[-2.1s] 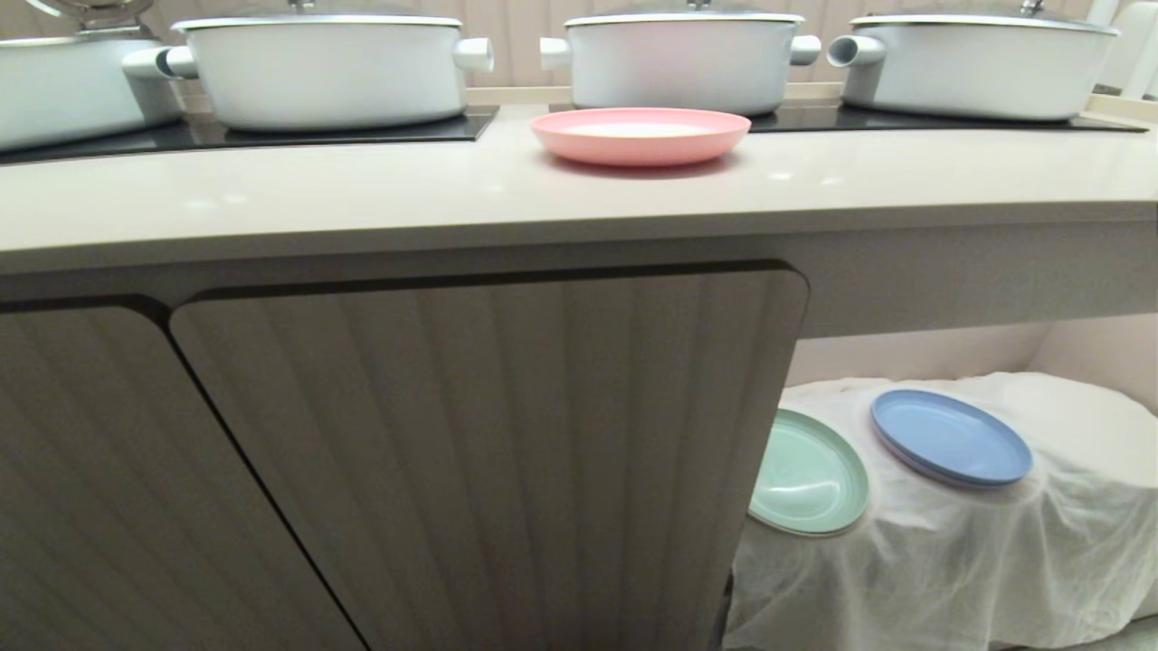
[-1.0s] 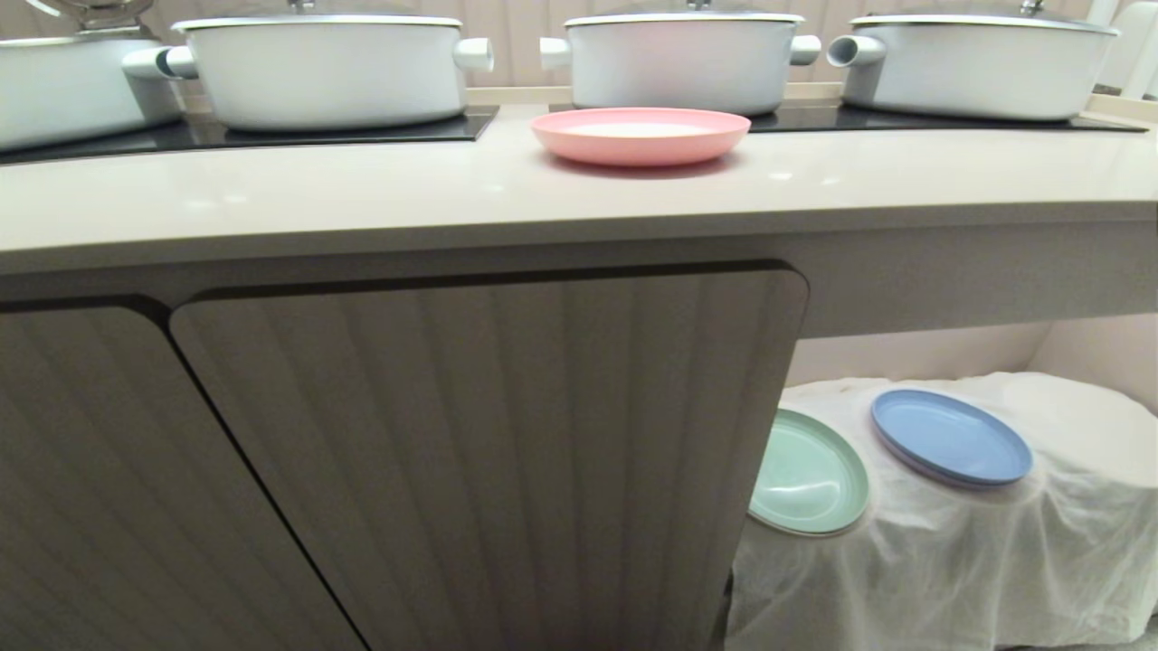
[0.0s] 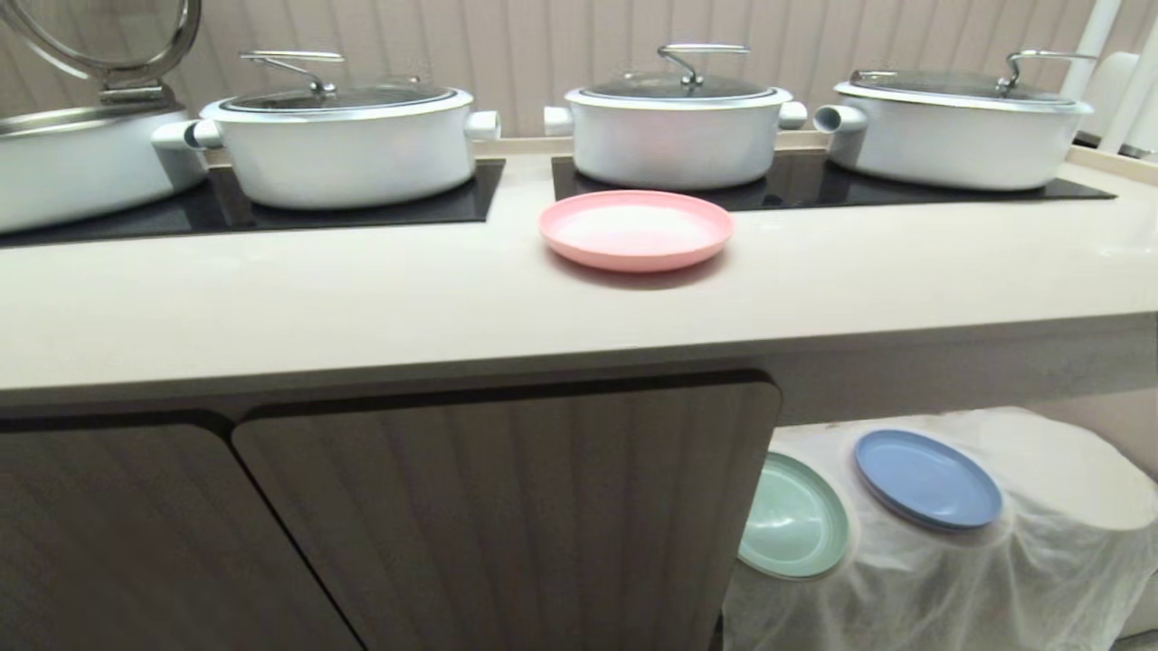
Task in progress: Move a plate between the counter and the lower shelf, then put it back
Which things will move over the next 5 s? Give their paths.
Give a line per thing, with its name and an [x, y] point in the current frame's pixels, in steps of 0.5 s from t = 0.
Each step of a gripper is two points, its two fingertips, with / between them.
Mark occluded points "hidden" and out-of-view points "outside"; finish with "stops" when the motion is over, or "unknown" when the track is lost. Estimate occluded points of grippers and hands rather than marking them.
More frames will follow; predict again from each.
pink plate: [637, 230] [634, 292] [631, 352] [629, 394] [628, 418] [626, 434] [626, 434] [626, 434] [628, 438] [564, 438] [500, 439]

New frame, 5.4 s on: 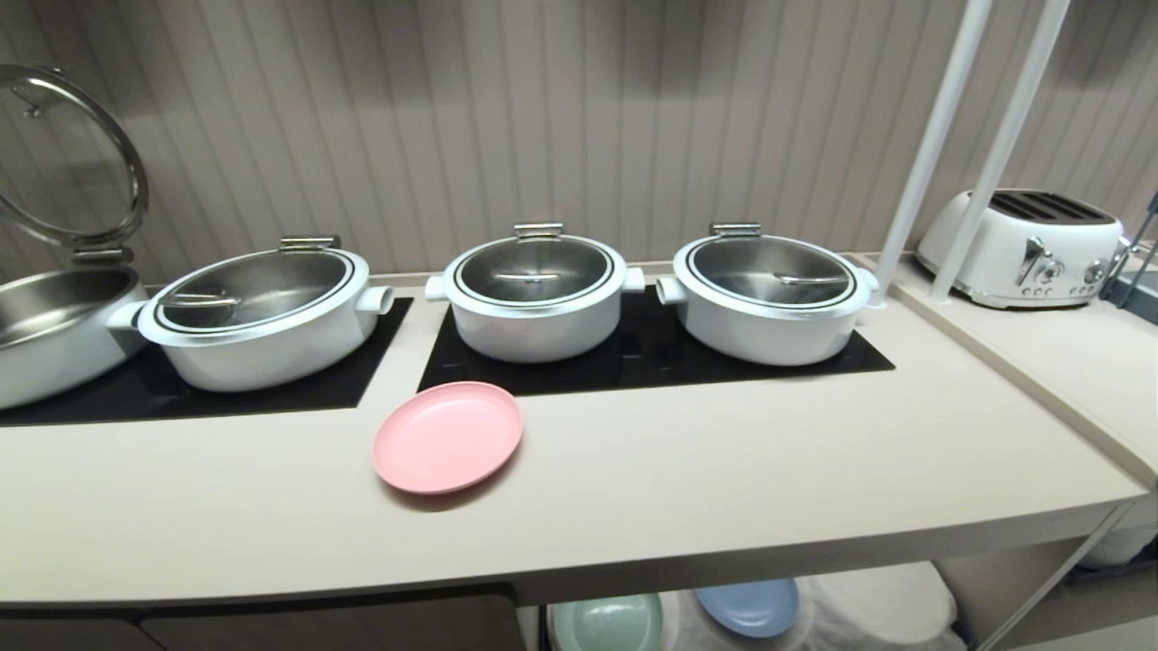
robot's left gripper: outside outside outside outside outside [38, 458]/[42, 457] [157, 434]/[161, 433] [249, 426]/[252, 425] [309, 420]/[312, 420] [347, 423]/[349, 423] [361, 418]/[363, 418]

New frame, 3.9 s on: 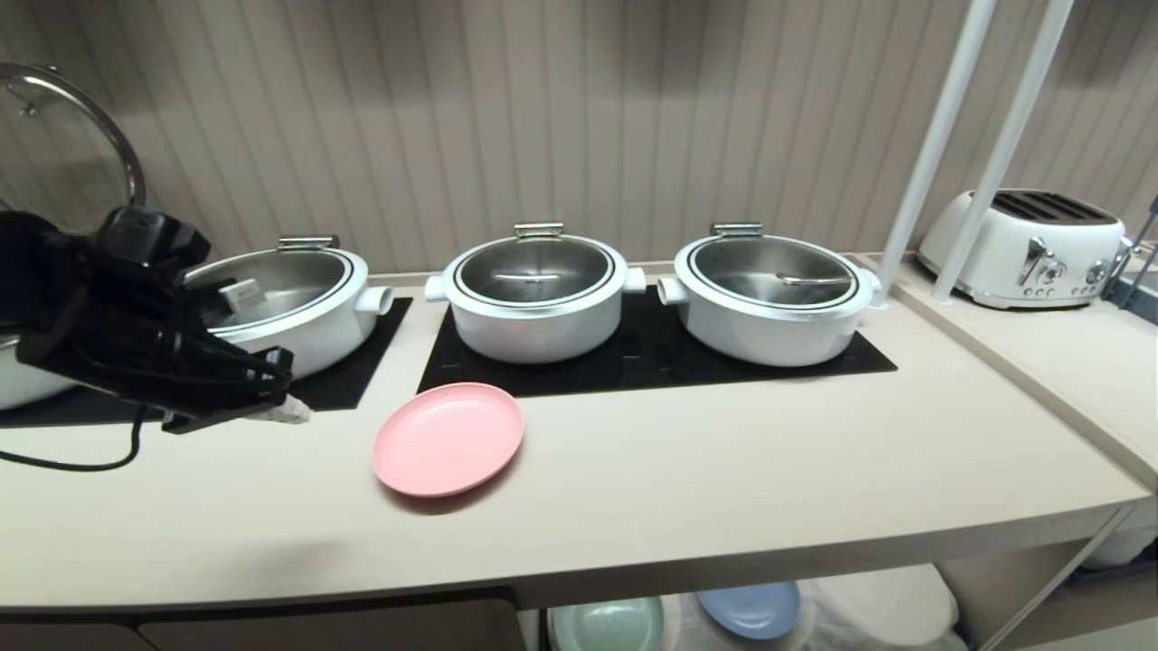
pink plate: [449, 439] [449, 439] [449, 439] [449, 439] [449, 439] [449, 439] [448, 439] [446, 439] [444, 438] [437, 450] [426, 473]
robot's left gripper: [302, 419]/[305, 418] [344, 423]/[346, 423] [359, 417]/[361, 417] [353, 426]/[389, 421] [350, 414]/[407, 407] [342, 425]/[406, 417] [346, 438]/[412, 430] [348, 444]/[415, 436] [368, 444]/[394, 441] [372, 438]/[377, 437] [346, 466]/[349, 465]

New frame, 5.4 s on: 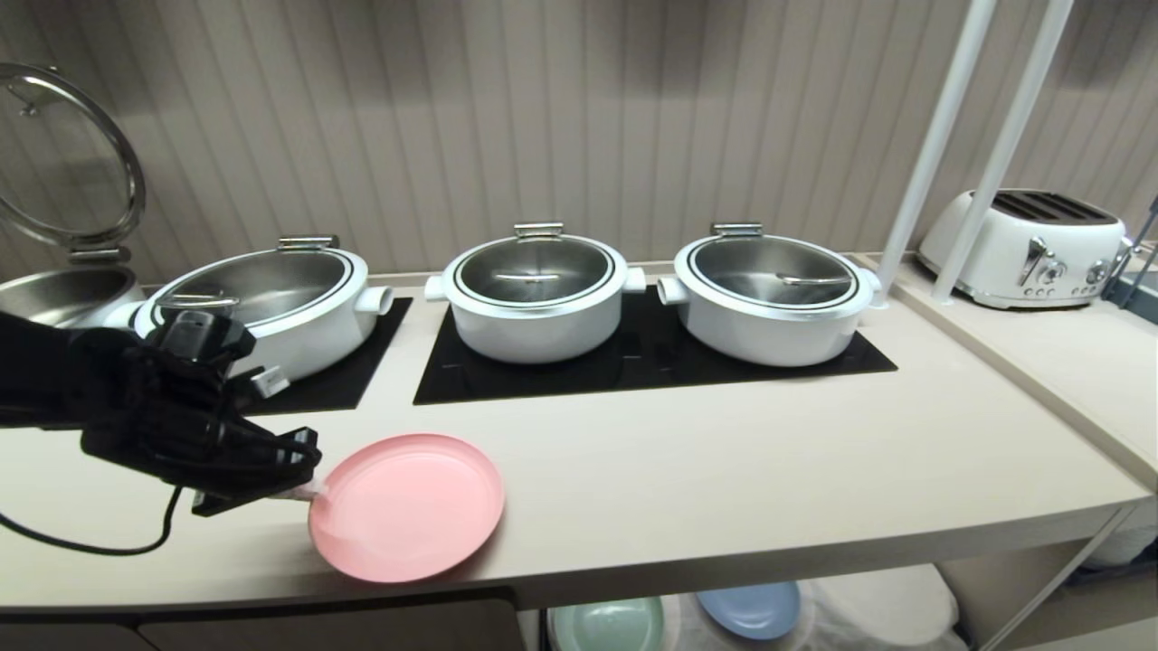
pink plate: [407, 508] [366, 539] [353, 574] [342, 611] [332, 642] [321, 639] [311, 637] [315, 641] [319, 645] stops
robot's left gripper: [318, 495]/[321, 494] [264, 539]/[268, 537] [239, 569]/[243, 566] [205, 638]/[209, 635] outside outside outside outside stops

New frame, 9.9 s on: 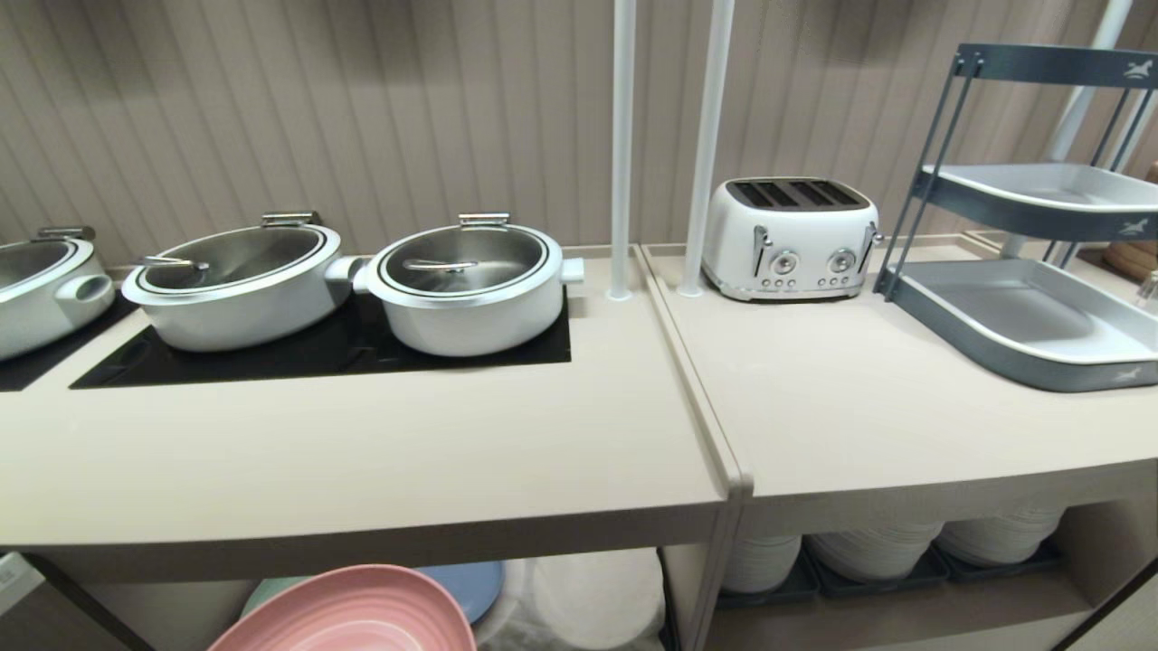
pink plate: [331, 649] [331, 649] [332, 649] [333, 649] [334, 649] [335, 649] [335, 649] [335, 649] [335, 649] [350, 649] [374, 642]

